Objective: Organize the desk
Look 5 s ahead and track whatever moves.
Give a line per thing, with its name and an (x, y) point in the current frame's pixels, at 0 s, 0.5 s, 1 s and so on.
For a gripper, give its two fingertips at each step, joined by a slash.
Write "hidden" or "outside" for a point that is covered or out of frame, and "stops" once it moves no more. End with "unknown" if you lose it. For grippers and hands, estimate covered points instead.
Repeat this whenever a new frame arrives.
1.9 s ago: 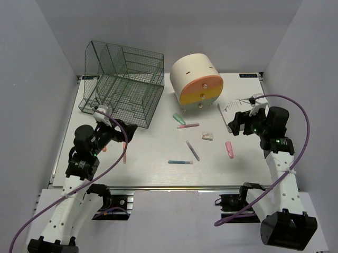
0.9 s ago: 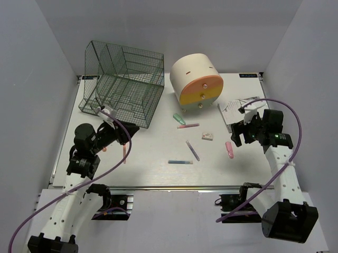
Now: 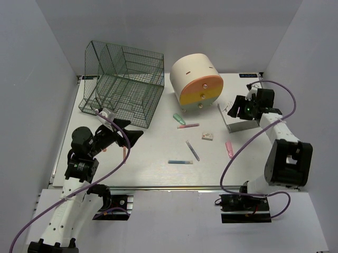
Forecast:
grey and white booklet: (242, 114) (242, 114) (242, 114) (242, 114) (244, 105) (247, 100) (246, 105) (240, 120) (236, 129) stops
robot's left gripper: (131, 121)/(143, 131) (130, 121)/(142, 129) (130, 120)/(142, 129) (130, 120)/(142, 129) (136, 121)/(147, 130) (140, 122)/(149, 129) (151, 123)/(158, 128) (183, 129)/(192, 130) (200, 131)/(212, 129) (192, 140)/(205, 139) (177, 141)/(191, 141)
robot's right gripper: (228, 113)/(237, 115) (226, 106)/(234, 110) (224, 105)/(229, 107) (226, 106)/(226, 106) (240, 86)/(240, 86) (247, 86)/(247, 86) (245, 88)/(245, 88) (244, 91)/(244, 91) (239, 100)/(239, 100) (223, 144)/(232, 132) (221, 159)/(226, 143)

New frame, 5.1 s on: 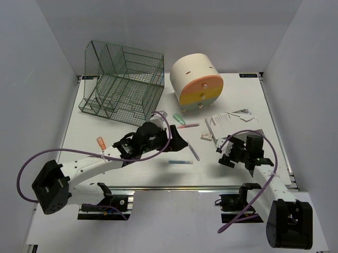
grey and white booklet: (236, 129) (236, 129) (236, 129) (236, 129) (236, 129) (236, 129) (235, 127) (232, 121) (229, 112) (227, 110) (213, 112)
robot's left gripper: (174, 144)/(187, 144) (167, 144)/(181, 143) (165, 145)/(179, 144) (165, 145)/(179, 144) (164, 146)/(178, 145) (164, 147)/(178, 146) (163, 147)/(177, 146) (164, 145)/(178, 144) (174, 125)/(188, 131) (179, 118)/(192, 127) (178, 120)/(190, 133)
robot's right gripper: (221, 157)/(227, 142) (221, 149)/(226, 138) (222, 143)/(222, 141) (217, 154)/(221, 139) (219, 144)/(222, 131) (218, 139)/(219, 130) (221, 129)/(221, 129) (222, 124)/(223, 123) (230, 102)/(231, 101) (234, 92)/(236, 91) (222, 97)/(223, 96)

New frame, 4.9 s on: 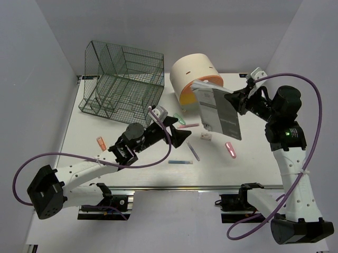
grey and white booklet: (217, 109) (202, 121) (203, 129) (206, 134) (205, 139) (203, 140) (202, 137) (200, 131) (199, 129) (199, 131) (200, 135)
robot's left gripper: (179, 119)/(191, 131) (182, 115)/(193, 128) (178, 109)/(190, 123) (176, 107)/(188, 122) (170, 114)/(181, 131) (175, 133)/(180, 153) (176, 129)/(182, 149) (171, 130)/(177, 152) (163, 126)/(173, 146) (175, 127)/(183, 147) (172, 128)/(178, 150)
robot's right gripper: (225, 94)/(226, 93) (213, 103)/(214, 102) (214, 115)/(214, 114) (218, 123)/(217, 122) (219, 124)/(219, 122) (219, 123)/(218, 121) (218, 119)/(218, 118) (216, 114)/(216, 112) (214, 112)/(214, 110) (213, 114)/(213, 112) (211, 112)/(210, 111)

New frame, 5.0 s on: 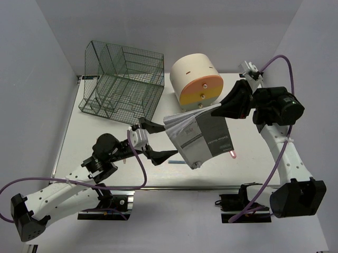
grey and white booklet: (200, 135) (200, 135) (201, 136) (198, 137) (197, 136) (181, 126) (142, 75) (114, 51) (129, 16) (118, 15) (98, 30)
robot's left gripper: (172, 128)/(178, 150) (175, 129)/(181, 150) (175, 125)/(184, 143) (183, 124)/(190, 142) (192, 138)/(192, 140) (176, 127)/(177, 129) (138, 86)/(140, 86) (113, 66)/(115, 66) (124, 37)/(127, 37) (104, 35)/(106, 35) (92, 37)/(94, 37)
robot's right gripper: (211, 112)/(210, 111) (211, 114)/(211, 112) (212, 117)/(212, 115) (214, 126)/(213, 124) (214, 125)/(213, 123) (213, 119)/(207, 106) (216, 90)/(210, 83) (212, 54)/(219, 31) (197, 105)/(205, 90) (198, 117)/(206, 102) (198, 119)/(205, 102)

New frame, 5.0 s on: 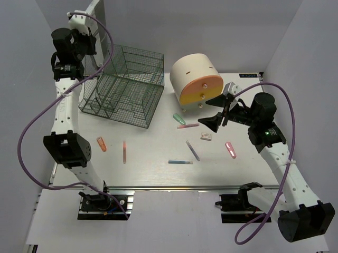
grey and white booklet: (96, 31) (94, 45) (100, 51) (102, 62) (101, 66) (100, 65) (99, 65) (100, 74) (101, 77) stops
robot's left gripper: (92, 37)/(94, 37) (89, 49)/(90, 49) (97, 54)/(98, 55) (101, 65)/(102, 66) (101, 69)/(102, 69) (99, 68)/(100, 69) (98, 69)/(100, 70) (91, 64)/(105, 66) (85, 62)/(102, 63) (82, 62)/(82, 62) (118, 93)/(121, 93)
robot's right gripper: (198, 119)/(205, 102) (197, 120)/(204, 103) (197, 120)/(203, 104) (196, 120)/(202, 104) (196, 121)/(202, 105) (196, 121)/(202, 106) (195, 121)/(201, 106) (195, 122)/(201, 106) (195, 122)/(201, 106) (199, 112)/(199, 112) (204, 108)/(214, 100)

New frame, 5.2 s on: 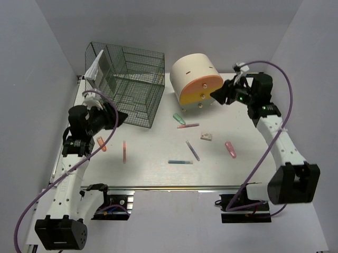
orange drawer: (202, 84) (202, 84) (202, 84) (203, 86) (204, 89) stops
small white eraser box: (206, 137) (206, 137) (206, 137) (206, 137) (206, 137) (206, 137) (206, 137) (206, 137) (206, 137) (210, 140) (206, 106)
robot's left gripper: (120, 115)/(127, 114) (111, 133)/(124, 131) stops
robot's right gripper: (210, 94)/(215, 91) (201, 93)/(207, 92) (202, 89)/(207, 89) (203, 86)/(205, 86) (207, 96)/(210, 96) (203, 106)/(214, 102) (208, 148)/(211, 136) (207, 146)/(210, 132) (204, 138)/(207, 127) (210, 144)/(210, 139) (206, 107)/(207, 101)

